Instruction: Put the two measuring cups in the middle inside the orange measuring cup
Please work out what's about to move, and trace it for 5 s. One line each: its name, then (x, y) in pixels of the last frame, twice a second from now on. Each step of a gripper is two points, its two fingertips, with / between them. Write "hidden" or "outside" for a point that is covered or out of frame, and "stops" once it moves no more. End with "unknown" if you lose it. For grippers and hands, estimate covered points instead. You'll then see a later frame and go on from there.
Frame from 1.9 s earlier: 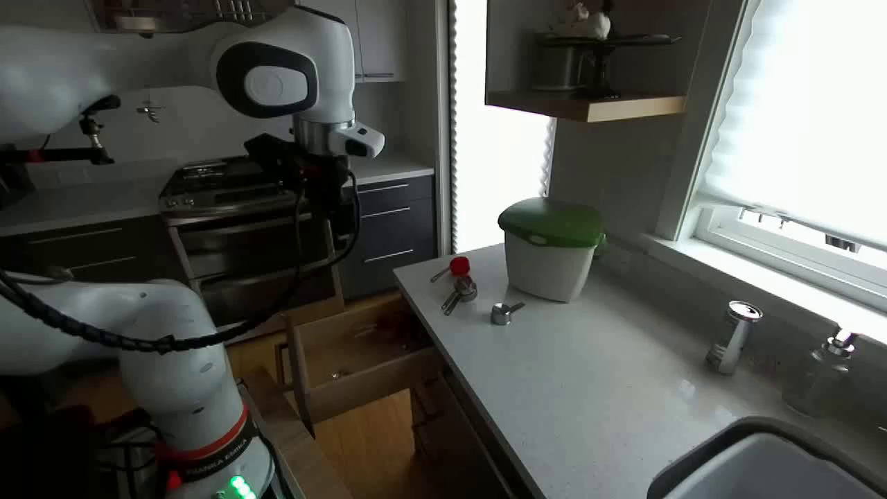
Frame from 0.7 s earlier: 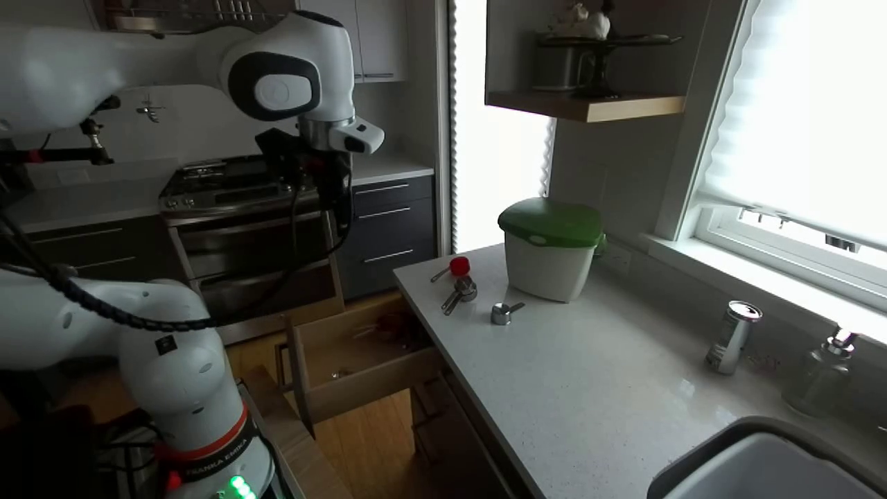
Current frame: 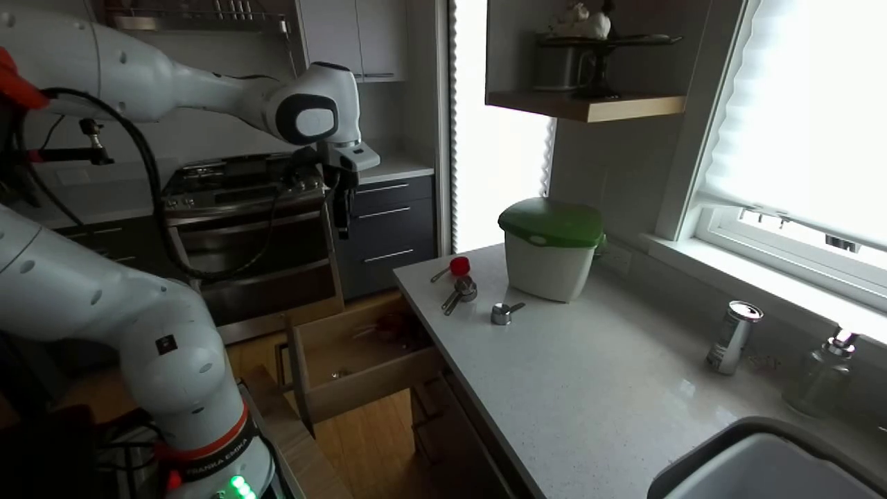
gripper: (347, 239)/(350, 220) (358, 238)/(364, 221) (366, 238)/(370, 222) (408, 264)/(406, 249) (441, 288)/(433, 273) (458, 295)/(446, 281) (459, 293)/(446, 281) (464, 296)/(447, 284) (465, 305)/(449, 295) (463, 303)/(457, 299) (463, 299)/(459, 297)

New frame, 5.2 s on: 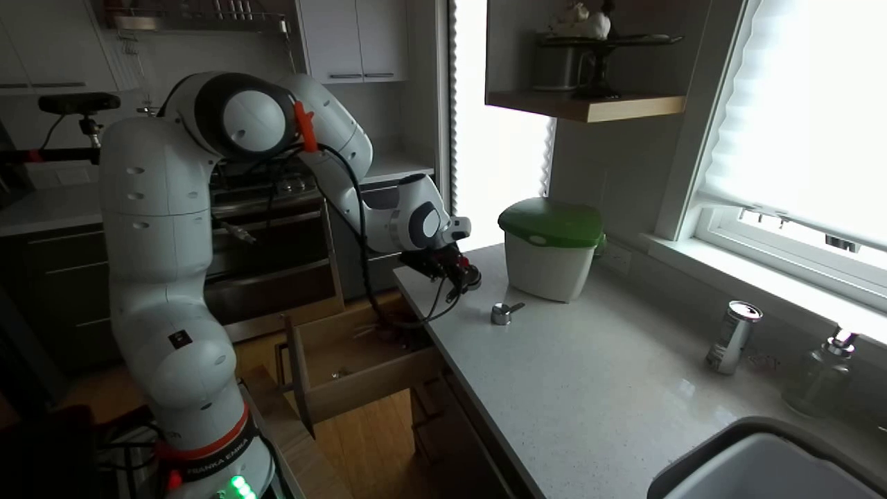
nested metal measuring cups: (466, 281) (457, 254) (450, 249) (447, 248) (453, 254) (453, 257) stops
gripper: (465, 291)/(460, 289) (458, 261)/(453, 260) (443, 247)/(439, 247) (448, 255)/(444, 254) (455, 261)/(452, 260) (452, 265)/(449, 264) (451, 267)/(449, 266) (450, 269)/(448, 268) (453, 269)/(449, 267) (456, 264)/(444, 260) (445, 251)/(434, 244)

